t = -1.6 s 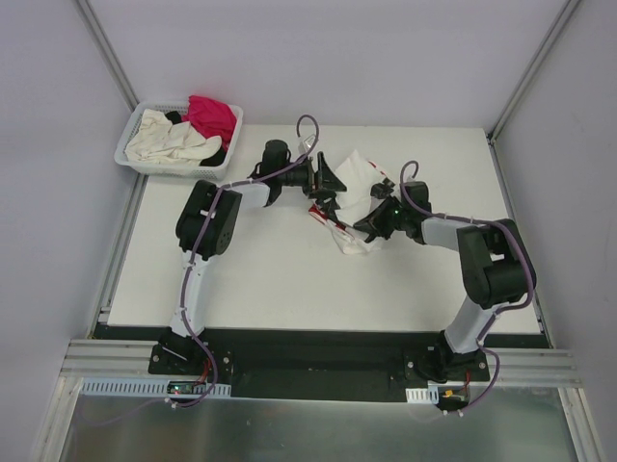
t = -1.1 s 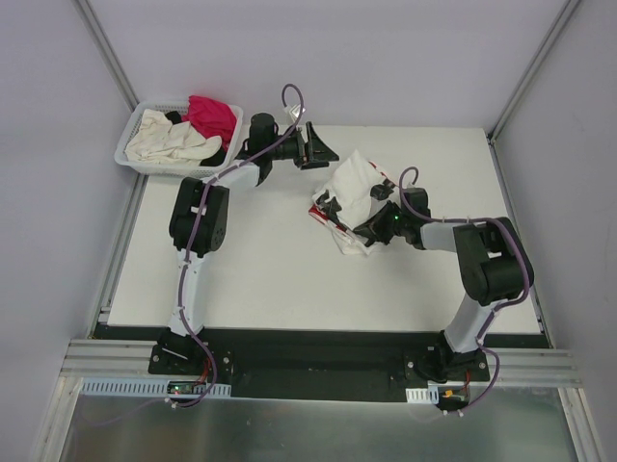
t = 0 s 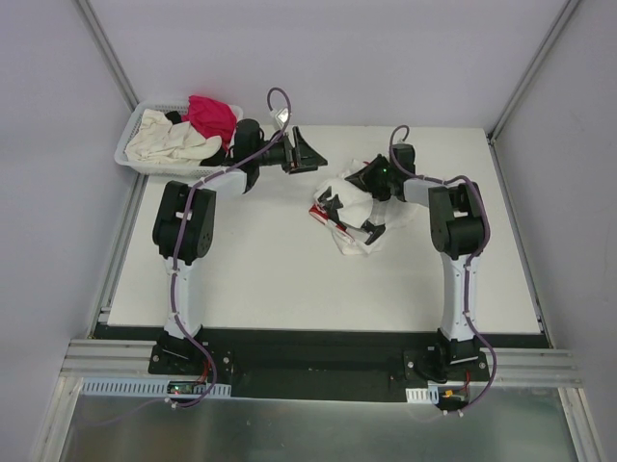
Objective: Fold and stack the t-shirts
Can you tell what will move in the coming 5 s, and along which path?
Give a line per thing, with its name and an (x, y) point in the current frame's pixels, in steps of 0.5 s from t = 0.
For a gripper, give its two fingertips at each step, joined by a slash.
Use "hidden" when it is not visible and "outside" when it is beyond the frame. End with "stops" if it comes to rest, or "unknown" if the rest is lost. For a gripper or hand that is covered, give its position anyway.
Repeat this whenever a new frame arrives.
robot's left gripper: (319, 166)/(327, 161) (316, 165)/(323, 160) (315, 166)/(322, 162) (315, 167)/(321, 164) (315, 167)/(321, 164) (315, 170)/(321, 167) (330, 190)/(336, 188) (354, 213)/(361, 211) (355, 214)/(362, 211) (350, 216)/(357, 216) (355, 195)/(363, 200)
robot's right gripper: (348, 180)/(348, 180) (359, 161)/(359, 162) (340, 209)/(340, 209) (341, 197)/(341, 198) (349, 188)/(349, 189) (352, 185)/(353, 186) (355, 176)/(355, 177) (364, 173)/(364, 174) (365, 171)/(365, 173) (353, 177)/(353, 178) (350, 189)/(350, 190)

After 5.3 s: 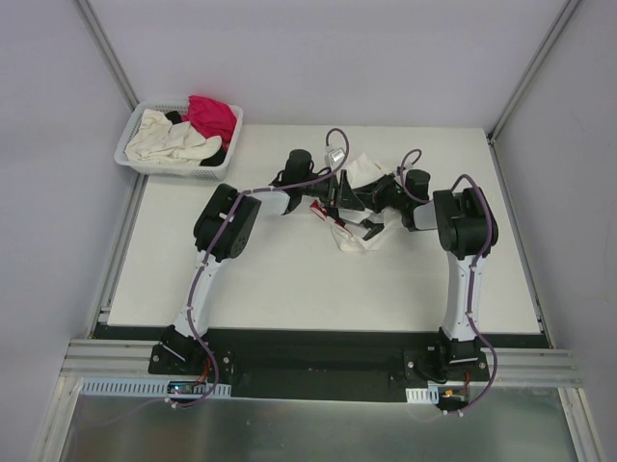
white t-shirt with black robot-arm print: (362, 196) (363, 193) (371, 189) (380, 185) stops
white t-shirt with red print: (356, 206) (360, 202) (367, 199) (376, 196) stops
robot's left gripper: (358, 206)/(365, 207) (355, 205)/(362, 206) (350, 204)/(357, 205) (349, 205)/(356, 205) (345, 212)/(353, 212) (343, 205)/(351, 205) (324, 166)/(332, 170) (322, 163)/(330, 167) (322, 160)/(329, 164) (325, 151)/(331, 155) (320, 151)/(326, 154)
robot's right gripper: (350, 191)/(350, 193) (353, 184)/(353, 185) (361, 181)/(361, 183) (375, 173)/(375, 175) (408, 150)/(409, 153) (378, 186)/(378, 189) (376, 186)/(377, 193) (419, 179)/(422, 189) (414, 207)/(418, 220) (411, 213)/(414, 227) (401, 205)/(403, 216)

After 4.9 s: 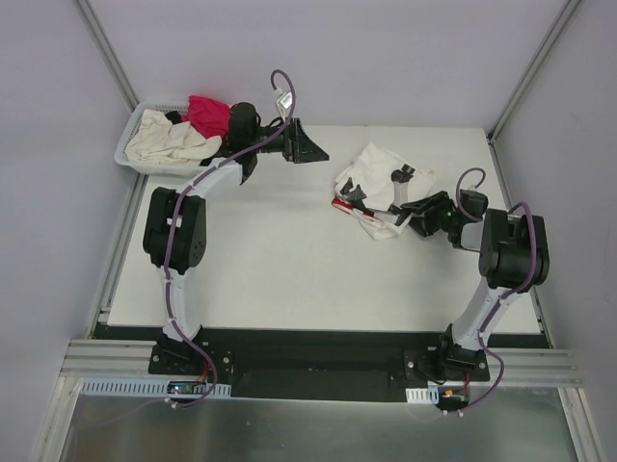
white t-shirt with black robot-arm print: (383, 185) (375, 177) (348, 156) (335, 146) (335, 146) (335, 146) (340, 144) (346, 141) (350, 141) stops
white t-shirt with red print: (379, 194) (371, 187) (344, 166) (332, 157) (332, 157) (332, 157) (337, 155) (345, 152) (351, 152) stops
robot's left gripper: (322, 152)/(328, 155) (314, 147)/(320, 149) (307, 135)/(312, 137) (301, 131)/(306, 132) (301, 147)/(305, 147) (296, 137)/(301, 141) (295, 136)/(300, 140) (296, 139)/(301, 140) (297, 139)/(302, 140) (297, 147)/(301, 148) (296, 151)/(301, 151)
robot's right gripper: (402, 205)/(405, 217) (391, 202)/(392, 204) (361, 180)/(361, 182) (348, 167)/(350, 172) (378, 156)/(381, 161) (313, 191)/(313, 191) (314, 196)/(314, 196) (351, 179)/(351, 179) (364, 181)/(364, 181) (370, 176)/(370, 176) (362, 157)/(363, 158)

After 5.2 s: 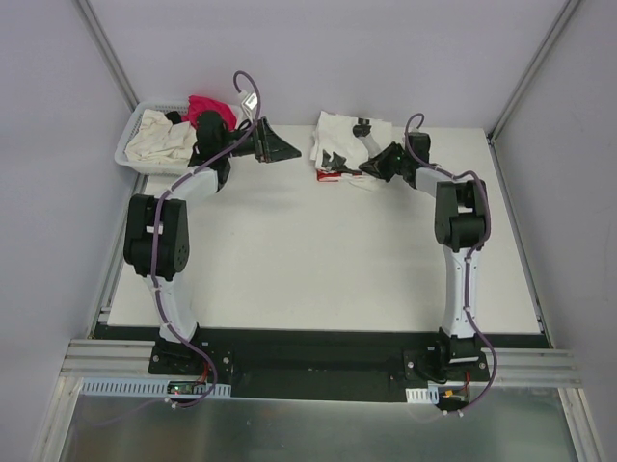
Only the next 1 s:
robot's left gripper: (296, 151)/(300, 151) (289, 156)/(296, 162) (250, 173)/(281, 178)
robot's right gripper: (361, 167)/(361, 168) (375, 135)/(381, 140) (414, 190)/(432, 193)

